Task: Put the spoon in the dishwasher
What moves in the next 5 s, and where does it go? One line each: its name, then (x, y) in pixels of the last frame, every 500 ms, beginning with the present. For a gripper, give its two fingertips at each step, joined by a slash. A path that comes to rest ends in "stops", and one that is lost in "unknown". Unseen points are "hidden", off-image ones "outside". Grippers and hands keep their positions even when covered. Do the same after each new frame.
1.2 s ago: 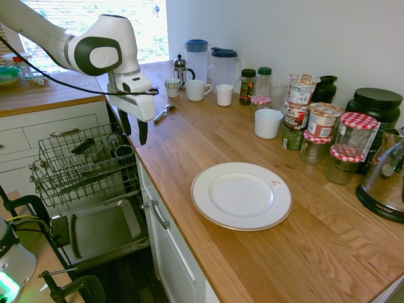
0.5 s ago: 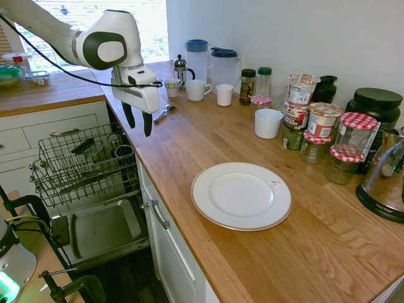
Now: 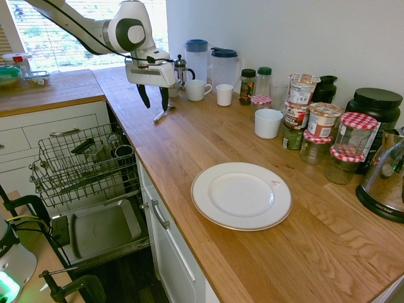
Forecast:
metal spoon: (163, 113) (163, 113) (163, 113) (163, 113) (163, 113) (163, 113) (164, 114) (165, 114) (149, 109) (132, 103) (115, 100)
gripper: (166, 109)/(151, 107) (172, 108)/(157, 106) (174, 108)/(159, 106) (174, 111)/(159, 108) (174, 114)/(159, 111) (174, 114)/(159, 111) (171, 112)/(163, 111) (170, 112)/(169, 112) (171, 105)/(171, 105) (153, 94)/(153, 94) (123, 99)/(123, 99)

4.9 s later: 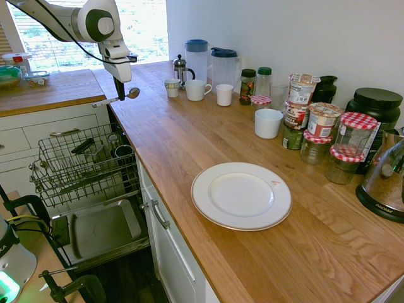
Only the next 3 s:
metal spoon: (117, 98) (103, 107) (87, 121) (78, 130) (69, 146) (72, 161) (78, 169)
gripper: (123, 99)/(123, 99) (112, 106)/(112, 106) (94, 120)/(94, 120) (86, 130)/(86, 130) (73, 145)/(73, 145) (76, 162)/(76, 162) (82, 168)/(82, 168)

